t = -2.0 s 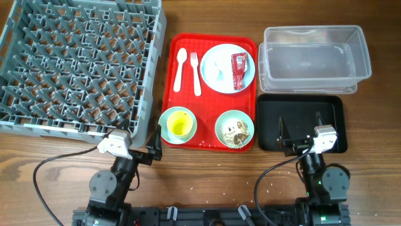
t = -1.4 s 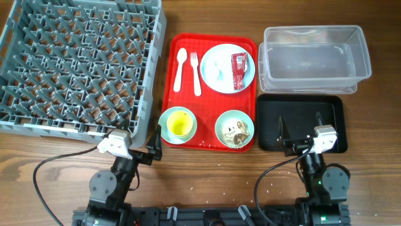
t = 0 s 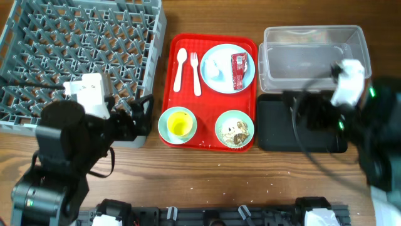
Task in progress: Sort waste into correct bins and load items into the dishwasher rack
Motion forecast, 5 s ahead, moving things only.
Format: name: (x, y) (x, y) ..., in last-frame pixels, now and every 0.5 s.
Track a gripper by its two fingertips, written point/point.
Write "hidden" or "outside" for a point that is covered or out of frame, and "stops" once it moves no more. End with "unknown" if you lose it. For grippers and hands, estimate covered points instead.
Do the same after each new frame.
red wrapper: (239, 70) (239, 70) (237, 73) (265, 68) (286, 61) (289, 60) stops
crumpled white tissue: (214, 70) (214, 70) (214, 70) (214, 70) hidden hidden hidden (299, 72) stops
green bowl: (234, 129) (234, 129) (234, 129) (234, 129) (234, 129) (234, 129) (234, 129) (234, 129) (246, 118) (272, 118) (284, 109)
rice and food scraps: (236, 134) (236, 134) (236, 134) (236, 134) (236, 134) (236, 134) (236, 134) (235, 134) (246, 123) hidden (288, 132)
robot's left gripper: (114, 99)/(151, 98) (115, 109)/(152, 107) stops
robot's right gripper: (282, 93)/(316, 91) (222, 63)/(243, 60) (239, 75)/(239, 75) (275, 47)/(299, 48) (202, 73)/(222, 72) (259, 49)/(260, 49) (250, 65)/(273, 66) (203, 127)/(216, 127) (221, 123)/(222, 123) (271, 112)/(271, 112) (285, 107)/(285, 107)

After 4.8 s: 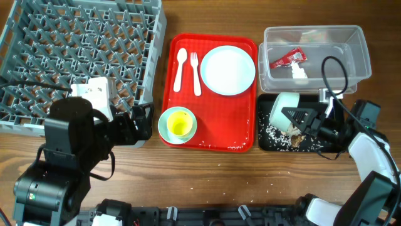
green bowl: (284, 111) (285, 107) (250, 108) (236, 114) (236, 117) stops
rice and food scraps: (288, 133) (288, 131) (288, 126) stops
yellow cup: (179, 124) (179, 124) (179, 124) (179, 124) (178, 126) (195, 111) (202, 99) (186, 96) (178, 97) (178, 103) (150, 108)
robot's left gripper: (115, 109)/(152, 107) (115, 109)/(152, 107) (115, 109)/(152, 107) (115, 109)/(151, 107) (115, 109)/(151, 107) (115, 109)/(152, 107) (149, 100)/(161, 96) (178, 102)/(175, 95) (178, 104)/(175, 103) (178, 104)/(176, 104) (109, 111)/(121, 102)
robot's right gripper: (283, 109)/(283, 109) (286, 105)/(286, 105) (252, 101)/(252, 101) (211, 123)/(226, 120) (186, 125)/(193, 124) (222, 97)/(222, 97) (216, 95)/(216, 95) (191, 93)/(191, 93) (188, 94)/(188, 93) (187, 103)/(189, 93) (202, 104)/(220, 103)

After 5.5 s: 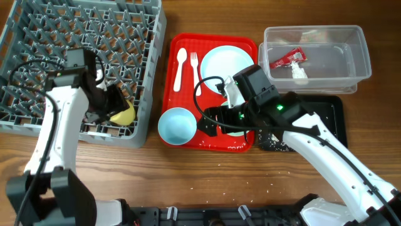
robot's left gripper: (111, 117)/(127, 109) (92, 110)/(122, 94) (119, 113)/(120, 113) (94, 110)/(94, 109) (118, 108)/(120, 107) (97, 124)/(136, 127) (93, 129)/(134, 134) (93, 129)/(134, 134) (93, 129)/(133, 134) (93, 129)/(133, 134) (95, 126)/(135, 132)
robot's right gripper: (199, 126)/(224, 122) (202, 124)/(229, 120) (203, 124)/(230, 120) (204, 123)/(232, 120) (205, 124)/(233, 121) (235, 109)/(267, 103) (218, 108)/(247, 109) (272, 125)/(308, 111) (268, 125)/(299, 115) stops

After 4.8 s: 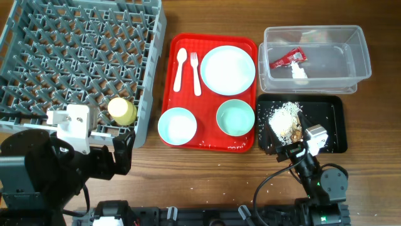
white plastic spoon: (180, 69) (180, 69) (180, 69) (179, 71) (177, 75) (176, 75) (175, 72) (159, 87) stops
grey dishwasher rack: (79, 70) (79, 70) (79, 70) (79, 70) (79, 70) (79, 70) (79, 70) (79, 70) (77, 69) (70, 68) (66, 68)
robot's left gripper: (93, 129)/(133, 134) (129, 101)/(162, 102) (173, 74)/(189, 74) (178, 72)/(182, 72) (168, 57)/(178, 58) (175, 73)/(183, 73) (175, 71)/(177, 71) (134, 61)/(146, 63) (158, 72)/(158, 72) (153, 73)/(163, 72) (154, 86)/(162, 85)

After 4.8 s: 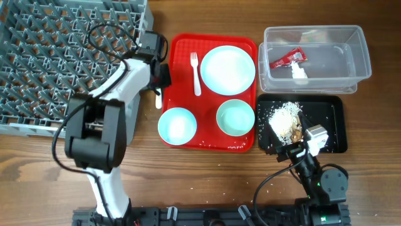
yellow cup: hidden hidden (110, 110) (109, 110) (108, 110) (107, 110) (108, 110) (109, 110) (117, 109) (124, 110) (126, 110)
white plastic spoon: (157, 87) (155, 84) (143, 72) (127, 53) hidden hidden hidden hidden hidden hidden hidden
white plastic fork: (196, 74) (196, 74) (196, 74) (196, 74) (195, 74) (189, 75) (163, 71) (133, 65) (134, 62) (138, 60) hidden
grey dishwasher rack: (66, 68) (66, 68) (66, 68) (66, 68) (66, 68) (66, 68) (66, 68) (66, 68) (70, 70) (75, 72) (76, 72)
robot's left gripper: (154, 83)/(163, 82) (157, 84)/(158, 84) (144, 66)/(146, 66) (114, 61)/(129, 64) (190, 77)/(200, 75) (184, 76)/(189, 76) (176, 70)/(179, 70) (112, 61)/(120, 62) (135, 78)/(140, 79) (146, 78)/(156, 78) (164, 61)/(190, 62)

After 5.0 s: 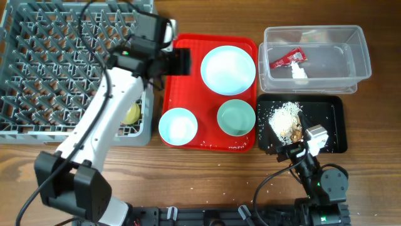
light blue bowl: (178, 126) (178, 126) (178, 126) (188, 125) (184, 109) (122, 64) (108, 59) (108, 60) (107, 60) (107, 59) (107, 55)
robot's left gripper: (164, 61)/(190, 62) (185, 113)/(197, 111) (157, 130)/(168, 128) (171, 127)/(180, 126) (169, 119)/(169, 119) (103, 59)/(103, 59) (98, 64)/(98, 64) (110, 65)/(124, 66) (72, 67)/(84, 57) (94, 79)/(99, 76) (79, 69)/(79, 69)

